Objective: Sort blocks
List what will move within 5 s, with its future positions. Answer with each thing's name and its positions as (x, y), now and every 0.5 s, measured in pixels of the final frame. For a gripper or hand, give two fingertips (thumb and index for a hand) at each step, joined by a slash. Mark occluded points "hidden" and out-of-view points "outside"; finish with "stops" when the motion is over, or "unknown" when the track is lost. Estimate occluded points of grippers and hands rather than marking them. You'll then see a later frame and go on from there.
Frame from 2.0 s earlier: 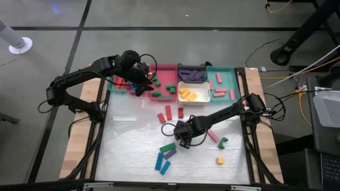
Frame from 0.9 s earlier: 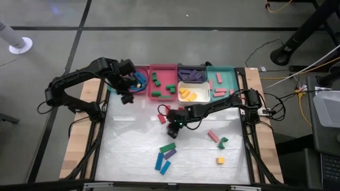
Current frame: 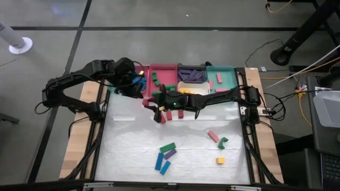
red block: (146, 102) (147, 102) (147, 102) (140, 95) (129, 84) (122, 82) (122, 84) hidden hidden hidden hidden
long red block: (168, 112) (168, 112) (168, 112) (168, 112) (168, 112) (168, 112) (168, 112) (168, 112) (156, 110) (144, 107) (145, 107)
red block: (161, 118) (161, 118) (161, 118) (161, 118) hidden hidden (161, 118) (161, 119) (159, 121) (157, 124) (157, 124)
robot's left gripper: (137, 98)/(142, 98) (144, 101)/(149, 101) (146, 102)/(149, 103) (141, 99)/(144, 100) (122, 74)/(125, 76) (116, 77)/(120, 79) (115, 79)/(120, 81) (121, 86)/(125, 88) (130, 98)/(134, 98) (135, 102)/(139, 103) (137, 103)/(140, 103)
robot's right gripper: (145, 106)/(146, 101) (146, 104)/(147, 99) (146, 104)/(147, 99) (145, 106)/(147, 99) (156, 110)/(162, 104) (161, 114)/(167, 109) (167, 115)/(173, 110) (168, 115)/(171, 113) (156, 115)/(158, 113) (145, 110)/(147, 107) (146, 111)/(148, 107)

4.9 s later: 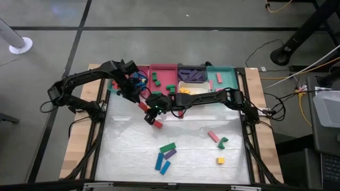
long red block: (144, 108) (143, 106) (140, 106) (138, 100) (130, 86) (123, 76) (123, 75) (123, 76) (123, 78) stops
robot's left gripper: (136, 103)/(140, 104) (137, 104)/(140, 104) (139, 106)/(141, 106) (138, 103)/(139, 103) (127, 84)/(128, 84) (124, 71)/(126, 71) (124, 70)/(125, 70) (123, 70)/(124, 70) (118, 73)/(120, 73) (117, 73)/(122, 74) (127, 87)/(131, 88)
robot's right gripper: (145, 111)/(148, 107) (144, 110)/(146, 107) (141, 108)/(143, 105) (140, 109)/(144, 103) (152, 121)/(156, 114) (158, 124)/(162, 117) (157, 126)/(161, 119) stops

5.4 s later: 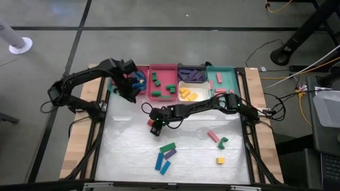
red block: (152, 123) (140, 116) (136, 112) (133, 113) (134, 111) (133, 103) (128, 91) (121, 81) (119, 83) stops
robot's left gripper: (132, 102)/(135, 102) (132, 107)/(135, 108) (131, 109)/(135, 110) (130, 110)/(133, 111) (129, 112)/(131, 112) (131, 108)/(131, 108) (121, 78)/(122, 79) (118, 75)/(122, 77) (118, 77)/(122, 79) stops
robot's right gripper: (153, 125)/(154, 122) (139, 119)/(140, 116) (137, 114)/(139, 111) (133, 115)/(135, 111) (133, 111)/(135, 108) (134, 115)/(137, 110) (151, 139)/(151, 133) (167, 144)/(167, 137) (166, 152)/(165, 144) stops

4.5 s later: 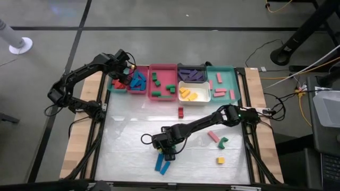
long green block: (168, 147) hidden hidden hidden hidden hidden (164, 89) stops
robot's left gripper: (119, 78)/(123, 81) (119, 78)/(123, 81) (119, 78)/(123, 81) (121, 83)/(125, 85) (122, 86)/(124, 87) (118, 93)/(120, 94) (140, 101)/(140, 103) (153, 129)/(152, 132) (151, 141)/(147, 147) (146, 145)/(142, 150) (145, 144)/(142, 150)
robot's right gripper: (165, 152)/(164, 144) (165, 153)/(164, 145) (166, 151)/(165, 143) (164, 146)/(164, 141) (154, 120)/(154, 115) (158, 89)/(159, 83) (166, 84)/(169, 77) (173, 86)/(177, 81) (169, 112)/(173, 106) (167, 149)/(165, 140) (160, 165)/(155, 158)

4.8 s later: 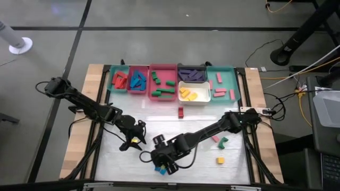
long blue block: (159, 162) hidden hidden hidden (141, 123) (141, 117) (139, 113) (138, 112) (135, 94) (136, 84) (137, 84)
robot's left gripper: (146, 144)/(142, 150) (145, 144)/(142, 149) (146, 144)/(143, 149) (144, 143)/(142, 147) (137, 131)/(137, 135) (137, 117)/(138, 119) (137, 112)/(139, 114) (141, 112)/(142, 113) (137, 101)/(138, 101) (128, 81)/(129, 82) (131, 82)/(135, 84)
robot's right gripper: (161, 160)/(157, 152) (161, 165)/(155, 159) (162, 164)/(157, 158) (156, 153)/(154, 149) (148, 128)/(148, 123) (147, 118)/(148, 113) (146, 116)/(146, 111) (144, 115)/(145, 110) (145, 116)/(146, 107) (165, 139)/(165, 129) (171, 151)/(170, 140)

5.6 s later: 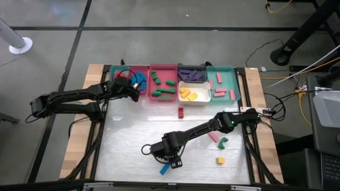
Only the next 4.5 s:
clear tub of yellow blocks: hidden (12, 177) (31, 110) (56, 39) hidden hidden hidden hidden hidden hidden
human hand: outside outside (27, 119)/(33, 120) (59, 41)/(64, 45) outside outside outside outside outside outside
robot's left gripper: (137, 89)/(140, 91) (137, 91)/(140, 92) (140, 96)/(142, 98) (141, 100)/(143, 102) (148, 106)/(149, 109) (156, 119)/(155, 123) (164, 123)/(164, 127) stops
robot's right gripper: (174, 158)/(172, 149) (174, 154)/(173, 151) (175, 128)/(175, 124) (181, 91)/(182, 88) (191, 74)/(193, 71) (194, 72)/(198, 66) (190, 74)/(193, 70) (208, 112)/(213, 108) (211, 137)/(215, 133) (212, 137)/(215, 134)

